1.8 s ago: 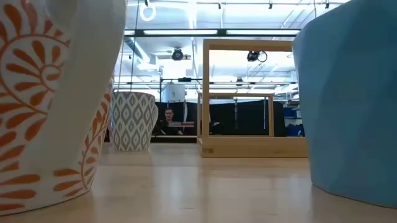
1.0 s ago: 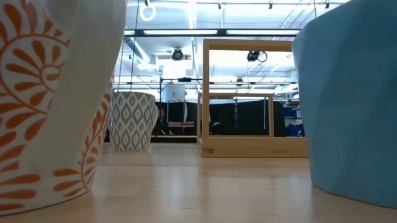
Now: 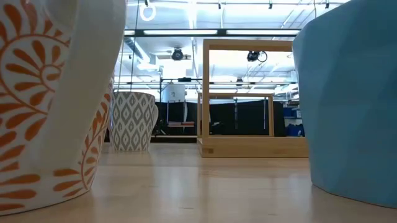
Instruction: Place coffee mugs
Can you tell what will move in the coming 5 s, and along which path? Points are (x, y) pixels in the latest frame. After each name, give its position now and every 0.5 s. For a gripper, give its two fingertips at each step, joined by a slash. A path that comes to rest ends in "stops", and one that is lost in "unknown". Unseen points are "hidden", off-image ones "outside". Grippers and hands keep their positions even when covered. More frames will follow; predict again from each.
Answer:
robot's left gripper: (100, 50)/(89, 46) (100, 50)/(89, 46) (100, 49)/(89, 45) (97, 5)/outside (118, 26)/(119, 16) (114, 49)/(121, 43) (98, 82)/(107, 79) (100, 100)/(110, 100) (109, 110)/(118, 111) (107, 120)/(117, 122) (111, 120)/(115, 121)

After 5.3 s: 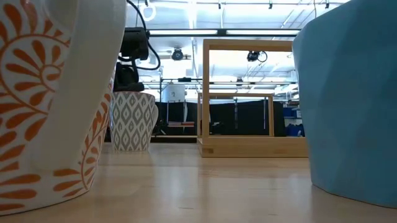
pink mug: hidden (169, 92) (188, 70) (214, 70) (222, 89) (220, 104) (218, 119) (217, 125) stops
robot's left gripper: (115, 120)/(118, 120) (137, 104)/(139, 104) (173, 60)/(174, 59) (204, 65)/(205, 64) (203, 98)/(204, 98) (201, 110)/(202, 110) (201, 114)/(202, 114) (201, 120)/(202, 120) stops

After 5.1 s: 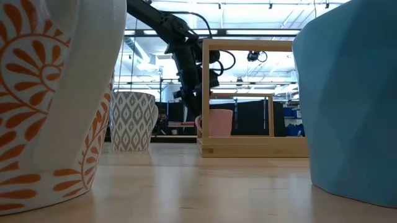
robot's left gripper: (199, 116)/(205, 116) (198, 87)/(203, 85) (201, 54)/(205, 49) (186, 70)/(188, 65) (187, 63)/(190, 58) stops
robot's right gripper: (316, 51)/(310, 56) (317, 25)/(311, 35) outside outside outside outside outside outside outside outside outside

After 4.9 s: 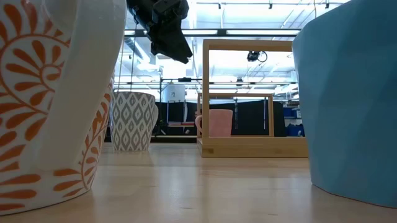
yellow mug: hidden hidden hidden hidden hidden hidden hidden (262, 29) (263, 62) (263, 95) (263, 117)
robot's right gripper: outside outside outside outside outside outside outside (265, 22)/(264, 22) (264, 76)/(264, 76) (262, 100)/(262, 100) (260, 107)/(260, 107)

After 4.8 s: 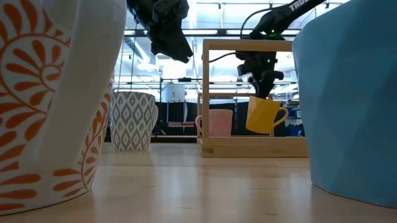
yellow mug: (264, 115) (263, 120) (262, 124) (260, 125) (259, 126) stops
wooden tray with handles: (254, 115) (258, 115) (262, 115) (263, 115) (264, 115) (267, 115) stops
robot's left gripper: (188, 62)/(191, 57) (188, 62)/(191, 57) (188, 62)/(191, 57) (188, 62)/(191, 57) (188, 62)/(191, 57) (188, 62)/(191, 57) (188, 62)/(191, 57) (188, 62)/(191, 57) (180, 68)/(182, 62) (148, 82)/(151, 78) (125, 88)/(128, 85)
robot's right gripper: (261, 104)/(261, 104) (258, 111)/(257, 111) (259, 113)/(258, 113) (257, 113)/(256, 113) (256, 113)/(255, 113) (256, 113)/(254, 112) (258, 109)/(255, 109) (268, 78)/(266, 79) (275, 39)/(273, 42) (277, 25)/(273, 29) (283, 22)/(278, 28)

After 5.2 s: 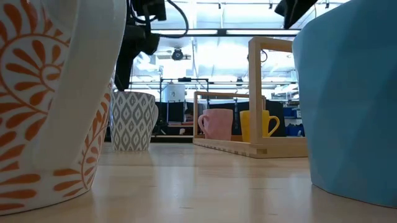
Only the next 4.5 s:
gray diamond-patterned mug: (133, 121) (133, 121) (133, 121) (132, 121) (129, 120) (129, 120) (143, 108) (179, 69) (208, 63) (214, 85)
wooden tray with handles: (269, 115) (269, 115) (269, 115) (268, 115) (265, 115) (258, 115) stops
robot's left gripper: (123, 92)/(126, 89) (123, 104)/(126, 104) (122, 115)/(124, 116) (124, 115)/(124, 115) (124, 115)/(124, 115) (124, 115)/(124, 115) (141, 101)/(141, 101) (181, 63)/(181, 63) (209, 55)/(209, 55) (214, 84)/(214, 84)
robot's right gripper: (296, 21)/(290, 27) (329, 18)/(323, 24) (368, 42)/(361, 47) (396, 59)/(389, 63) (392, 57)/(384, 64) (386, 43)/(377, 54) (384, 44)/(374, 54) (373, 44)/(364, 53) (371, 45)/(363, 53) (366, 46)/(358, 54)

